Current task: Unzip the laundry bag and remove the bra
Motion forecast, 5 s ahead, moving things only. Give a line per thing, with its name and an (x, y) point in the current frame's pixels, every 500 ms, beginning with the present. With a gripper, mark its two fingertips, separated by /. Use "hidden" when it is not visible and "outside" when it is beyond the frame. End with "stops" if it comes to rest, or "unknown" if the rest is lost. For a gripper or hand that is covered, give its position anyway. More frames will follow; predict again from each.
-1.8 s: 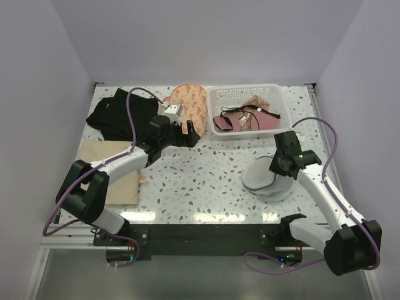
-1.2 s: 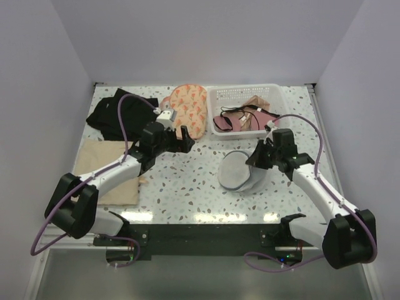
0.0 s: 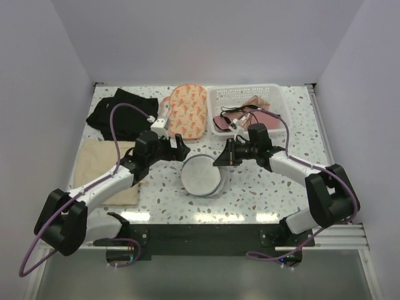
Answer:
round white mesh laundry bag: (205, 176) (204, 174) (204, 174) (206, 174) (208, 172) (207, 170) (199, 159) stops
robot's left gripper: (171, 147)/(189, 149) (172, 161)/(188, 163) (181, 168)/(191, 169) (186, 169)/(190, 170) (190, 169)/(190, 169) (190, 165)/(190, 165) (183, 157)/(183, 157) stops
robot's right gripper: (214, 164)/(214, 164) (213, 163)/(213, 163) (214, 163)/(214, 163) (215, 163)/(215, 163) (216, 160)/(218, 160) (219, 152)/(226, 150) (212, 167)/(219, 162) (202, 179)/(204, 177) (198, 175)/(199, 175) (192, 181)/(193, 180) (190, 178)/(191, 177)

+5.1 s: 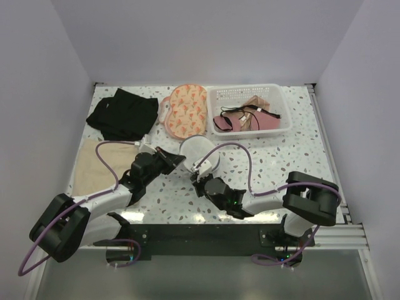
robot's right gripper: (190, 177)/(191, 177) (188, 174)/(188, 174) (184, 173)/(185, 172) (187, 171)/(187, 171) (199, 174)/(199, 174) (197, 177)/(197, 177) (188, 175)/(188, 175) (183, 173)/(191, 169) (191, 167)/(192, 166) (196, 169)/(196, 169) (204, 170)/(204, 170)

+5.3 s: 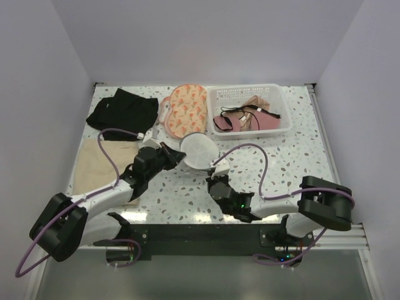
round white mesh laundry bag: (199, 153) (207, 155) (215, 158) (220, 160) (221, 161) (220, 161) (220, 161) (220, 161) stops
robot's left gripper: (184, 154)/(184, 154) (192, 154)/(192, 154) (199, 153)/(199, 153) (201, 154)/(201, 154) (193, 151)/(202, 151) (186, 148)/(199, 147) (183, 159)/(197, 157) (190, 167)/(203, 165) (196, 167)/(207, 165) (203, 164)/(208, 164) (205, 163)/(208, 163)
robot's right gripper: (209, 171)/(209, 171) (210, 173)/(210, 173) (210, 176)/(210, 176) (210, 178)/(210, 178) (210, 178)/(210, 178) (209, 177)/(209, 177) (204, 176)/(204, 176) stops

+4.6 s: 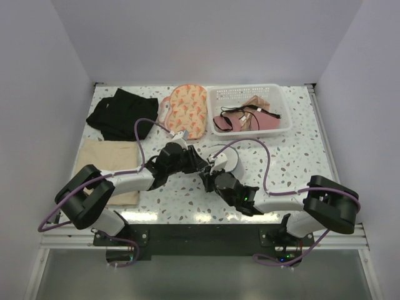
round white mesh laundry bag: (223, 163) (223, 163) (221, 161) (219, 161) (219, 163) (222, 164) (229, 161) (231, 161) (224, 164) stops
robot's left gripper: (203, 164)/(207, 164) (205, 163)/(208, 162) (205, 160)/(206, 160) (202, 158)/(204, 158) (201, 156)/(203, 156) (205, 156)/(207, 156) (213, 152)/(215, 152) (205, 149)/(218, 151) (188, 149)/(204, 149) (190, 162)/(206, 161) (196, 166)/(212, 164)
robot's right gripper: (200, 173)/(200, 173) (202, 174)/(202, 174) (205, 174)/(205, 174) (211, 177)/(211, 177) (221, 175)/(221, 175) (228, 174)/(228, 174) (229, 176)/(230, 176) (228, 175)/(228, 175) (228, 175)/(228, 175) (223, 175)/(223, 175) (219, 173)/(219, 173)

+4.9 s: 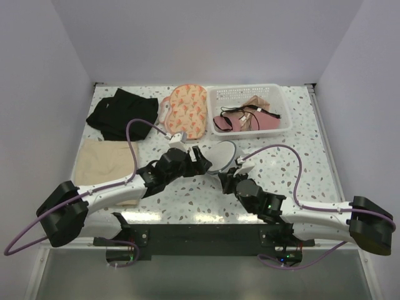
round white mesh laundry bag: (224, 161) (224, 161) (224, 162) (225, 164) (224, 172) (223, 178) (221, 177) (219, 174) (215, 171) stops
robot's left gripper: (195, 165)/(211, 164) (198, 169)/(213, 167) (197, 170)/(213, 168) (197, 169)/(213, 167) (204, 165)/(210, 165) (207, 162)/(208, 162) (207, 159)/(208, 159) (204, 157)/(205, 157) (200, 154)/(201, 154) (200, 152)/(201, 152) (211, 146)/(212, 146)
robot's right gripper: (219, 173)/(219, 173) (218, 172)/(218, 172) (215, 173)/(215, 173) (211, 175)/(211, 175) (208, 175)/(208, 175) (207, 176)/(207, 176) (212, 175)/(212, 175) (220, 176)/(220, 176) (228, 175)/(228, 175) (232, 175)/(232, 175) (228, 177)/(228, 177)

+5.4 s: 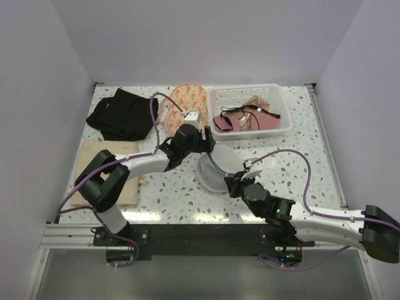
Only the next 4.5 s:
round white mesh laundry bag: (219, 169) (219, 168) (216, 169) (216, 169) (215, 169) (210, 164) (207, 161) (212, 159) (218, 157) (219, 162)
robot's left gripper: (199, 140)/(215, 142) (188, 140)/(205, 140) (194, 154)/(210, 154) (202, 159)/(214, 160) (210, 160)/(210, 160) (204, 154)/(204, 154) (197, 152)/(197, 152) (196, 150)/(196, 150) (206, 143)/(206, 143) (206, 136)/(216, 138)
robot's right gripper: (225, 178)/(225, 178) (215, 175)/(215, 175) (207, 174)/(207, 174) (207, 174)/(207, 174) (207, 174)/(207, 174) (210, 176)/(210, 176) (218, 178)/(218, 178) (225, 177)/(225, 177) (228, 176)/(228, 176) (217, 168)/(217, 168)

